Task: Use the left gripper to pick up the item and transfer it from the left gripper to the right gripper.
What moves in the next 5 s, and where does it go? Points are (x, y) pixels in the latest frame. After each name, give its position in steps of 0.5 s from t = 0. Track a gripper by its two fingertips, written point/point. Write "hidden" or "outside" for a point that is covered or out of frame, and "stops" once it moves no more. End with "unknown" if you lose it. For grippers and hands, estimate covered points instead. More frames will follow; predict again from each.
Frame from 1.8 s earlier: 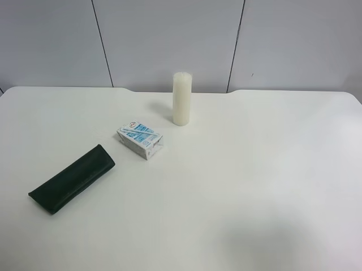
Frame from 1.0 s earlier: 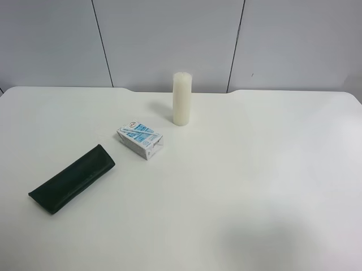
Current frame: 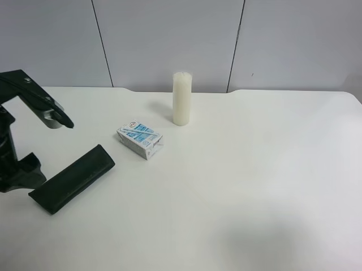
black leather glasses case: (72, 179) (72, 179) (72, 179) (72, 179) (72, 179) (74, 178) (70, 164) (64, 140) (68, 112) (109, 116) (163, 137)
left gripper: (45, 181)/(14, 157) (73, 187)/(45, 165) (70, 194)/(42, 174) (69, 201)/(43, 181) (71, 204)/(46, 184) (67, 199)/(51, 186) (62, 185)/(47, 173) (54, 163)/(39, 150) (56, 140)/(38, 125) (91, 151)/(73, 129) (137, 187)/(122, 153)

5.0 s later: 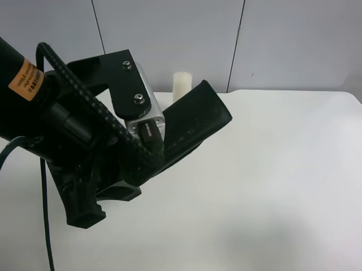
black leather glasses case: (167, 138) (159, 135) (157, 131) (162, 126) (167, 121) (167, 121) (167, 119) (166, 121) (166, 122) (166, 124) (171, 129)
left gripper: (141, 190)/(126, 155) (134, 182)/(120, 151) (132, 174)/(119, 145) (138, 166)/(127, 135) (143, 159)/(133, 127) (145, 161)/(134, 122) (153, 172)/(136, 104) outside outside outside outside
right gripper: outside outside (264, 82)/(289, 112) (221, 82)/(246, 118) (190, 85)/(212, 119) (198, 95)/(208, 110) (200, 98)/(206, 106) (200, 100)/(206, 108) (201, 102)/(207, 109) (201, 104)/(208, 111) (204, 109)/(210, 116)

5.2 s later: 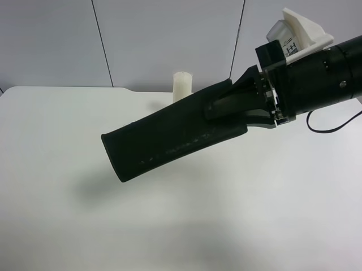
black leather glasses case: (174, 132) (184, 145) (207, 153) (230, 151) (224, 158) (221, 164) (225, 176) stops
right gripper: (205, 112)/(211, 119) (213, 126)/(219, 131) (229, 133)/(234, 136) (242, 129)/(248, 132) (231, 137)/(237, 137) (228, 142)/(236, 141) (225, 147)/(255, 138) outside outside outside outside

